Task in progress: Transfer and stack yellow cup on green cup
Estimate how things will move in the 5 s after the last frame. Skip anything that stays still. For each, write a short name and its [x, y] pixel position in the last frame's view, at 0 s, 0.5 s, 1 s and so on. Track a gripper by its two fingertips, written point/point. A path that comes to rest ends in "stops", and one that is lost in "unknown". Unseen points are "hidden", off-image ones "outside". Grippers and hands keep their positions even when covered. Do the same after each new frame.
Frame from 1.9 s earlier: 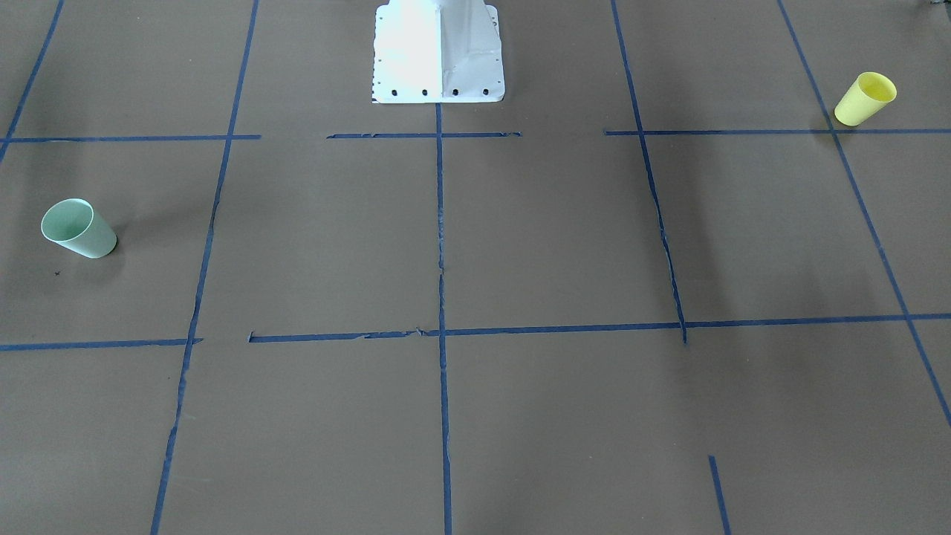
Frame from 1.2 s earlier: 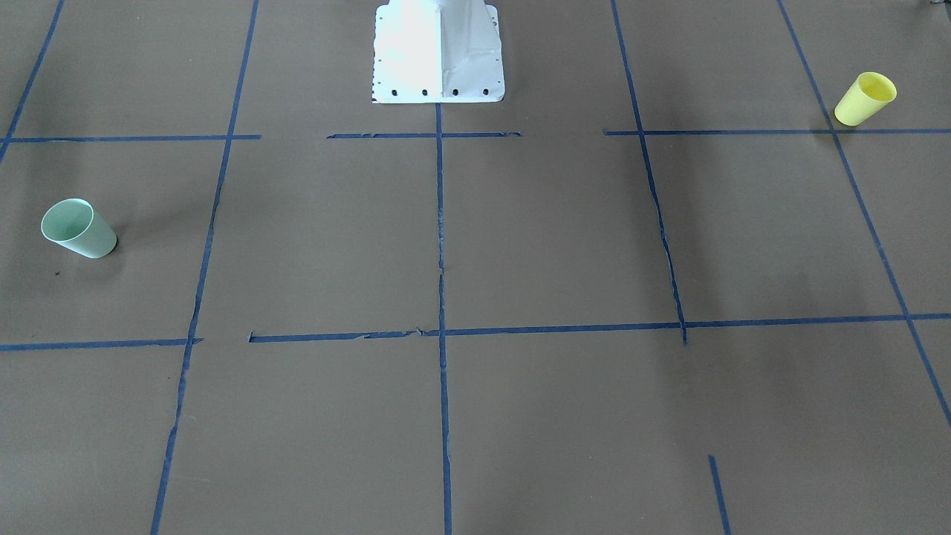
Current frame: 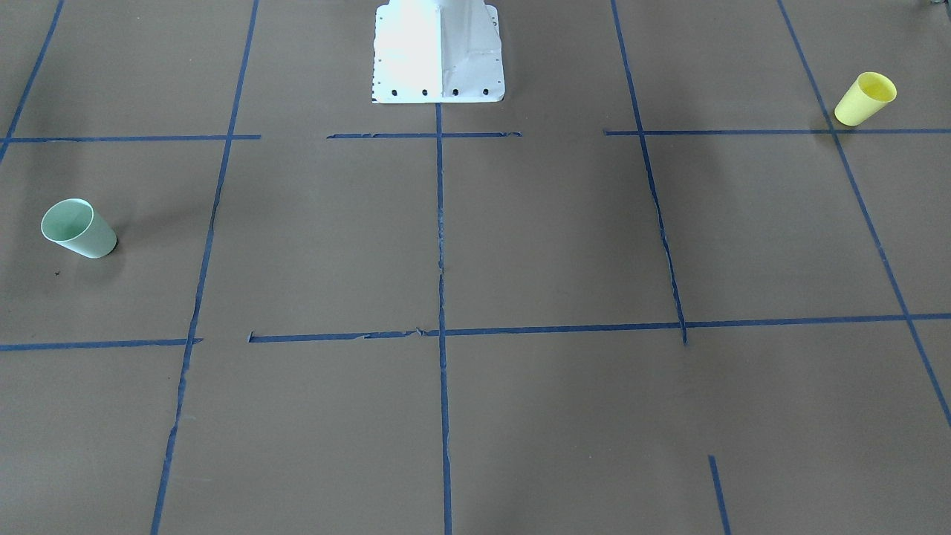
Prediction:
robot's left gripper: outside [932, 140]/[874, 156] [863, 122]/[817, 153] [846, 85]/[817, 129] [827, 60]/[819, 106] [811, 83]/[821, 123] [827, 82]/[842, 118] [844, 85]/[860, 120] [846, 88]/[864, 121] [847, 93]/[866, 125] [848, 96]/[867, 126]

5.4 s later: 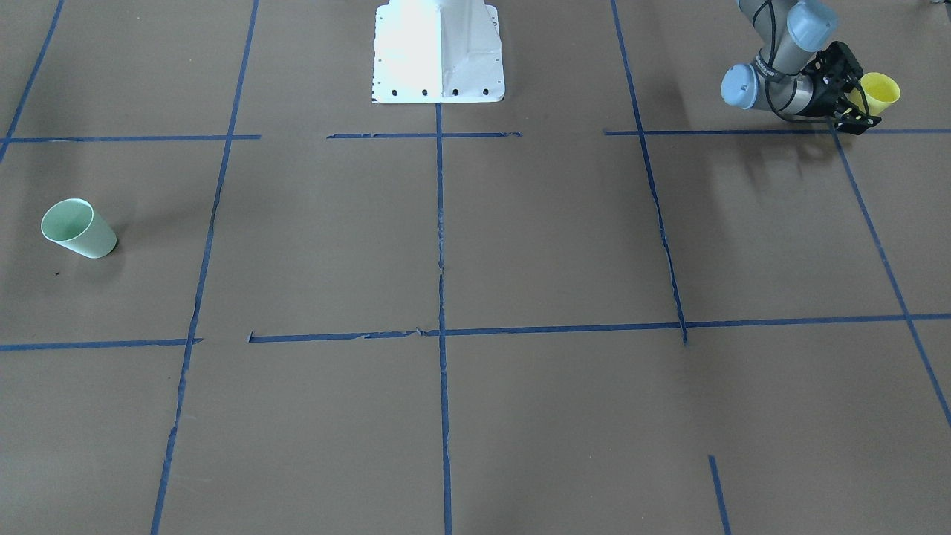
robot's left gripper: [859, 91]/[877, 122] [867, 92]/[885, 122] [871, 93]/[888, 122] [901, 82]/[914, 106] [940, 78]/[950, 105] outside outside outside outside outside outside

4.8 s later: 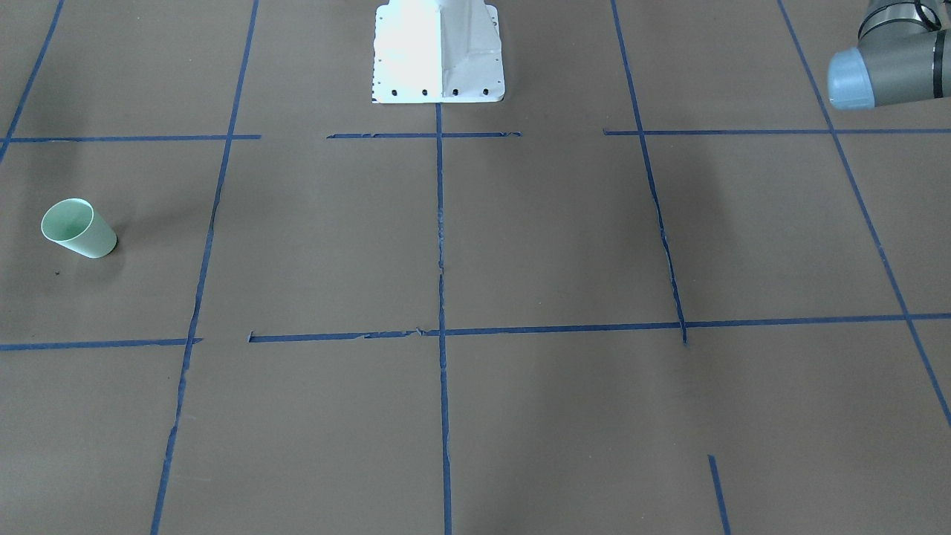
yellow cup: hidden hidden hidden [530, 285] [472, 271] [443, 264] stops
robot's left gripper: outside [866, 349]/[804, 340] [653, 342]/[596, 335] [546, 318]/[493, 317] [486, 294]/[436, 295] [466, 295]/[418, 297] stops
robot's right gripper: outside outside outside [50, 230]/outside [149, 228]/[71, 236] [257, 247]/[176, 251] [358, 277]/[275, 279] [420, 281]/[340, 279] [438, 275]/[362, 275] [434, 274]/[364, 275] [427, 274]/[363, 275]

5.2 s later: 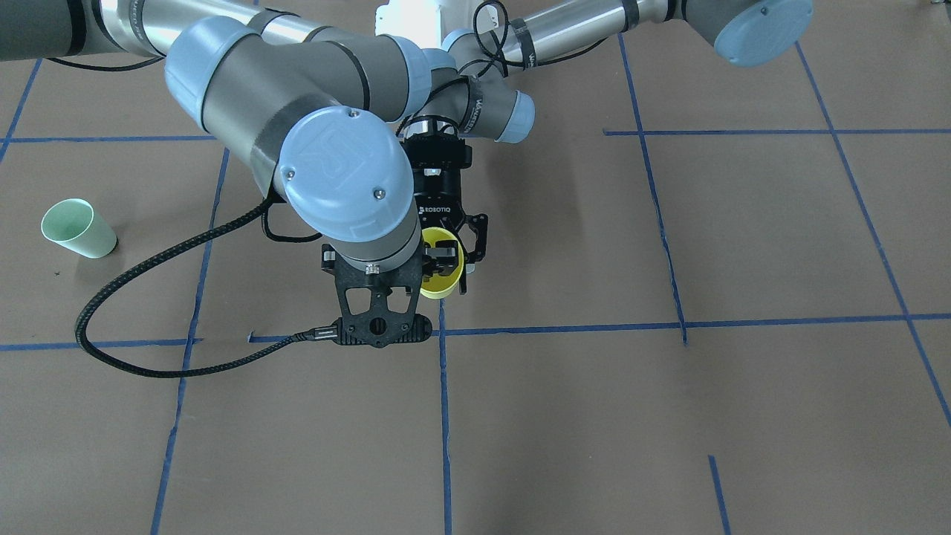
yellow cup: [438, 263] [439, 265] [441, 266] [445, 265] [427, 267] [390, 270] [353, 274] [249, 266] [140, 247] [62, 222] [31, 191]
robot's left gripper: [461, 293]/[413, 294] [461, 293]/[413, 294] [464, 291]/[411, 293] [465, 290]/[410, 291] [477, 289]/[413, 291] [485, 289]/[421, 292] [495, 288]/[428, 288] [554, 320]/[483, 315] [653, 327]/[583, 326] [738, 276]/[667, 278] [847, 247]/[776, 240]
robot's right gripper: [424, 273]/[365, 275] [406, 274]/[386, 274] [403, 271]/[396, 272] [409, 266]/[406, 267] [408, 262]/[405, 262] [383, 259]/[380, 259] [324, 276]/[320, 276] [205, 270]/[201, 270] [77, 257]/[74, 258] outside outside

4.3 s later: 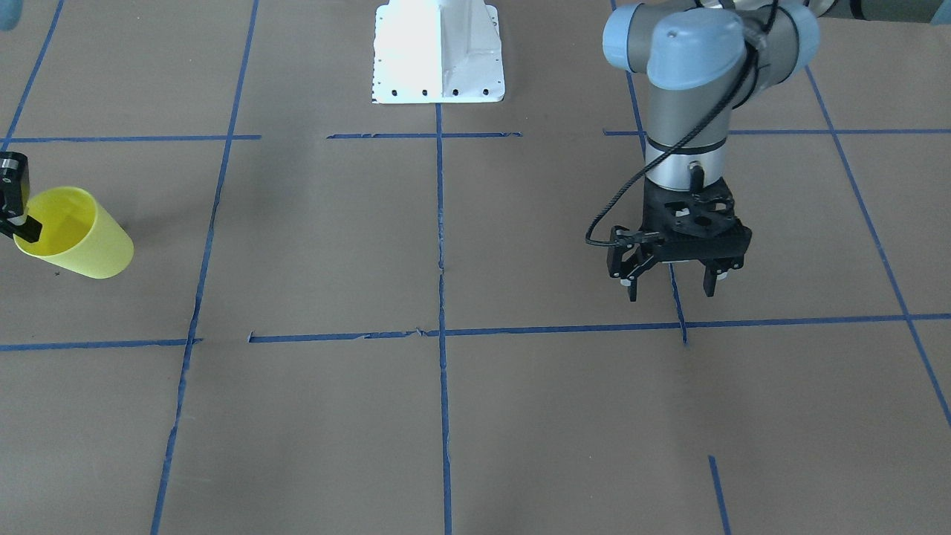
yellow cup: [74, 233] [42, 202] [21, 182] [28, 188] [36, 194] [44, 201] [62, 215] [71, 223] stops
robot's left gripper: [703, 294]/[634, 297] [816, 259]/[742, 254] [860, 236]/[794, 229] [860, 235]/[793, 228] [859, 234]/[793, 227] [859, 234]/[793, 227] [860, 233]/[794, 226] [860, 232]/[794, 224] [876, 236]/[811, 222] outside/[923, 211] outside
robot's right gripper: [15, 232]/[12, 233] outside outside outside outside outside outside [15, 200]/outside outside outside outside

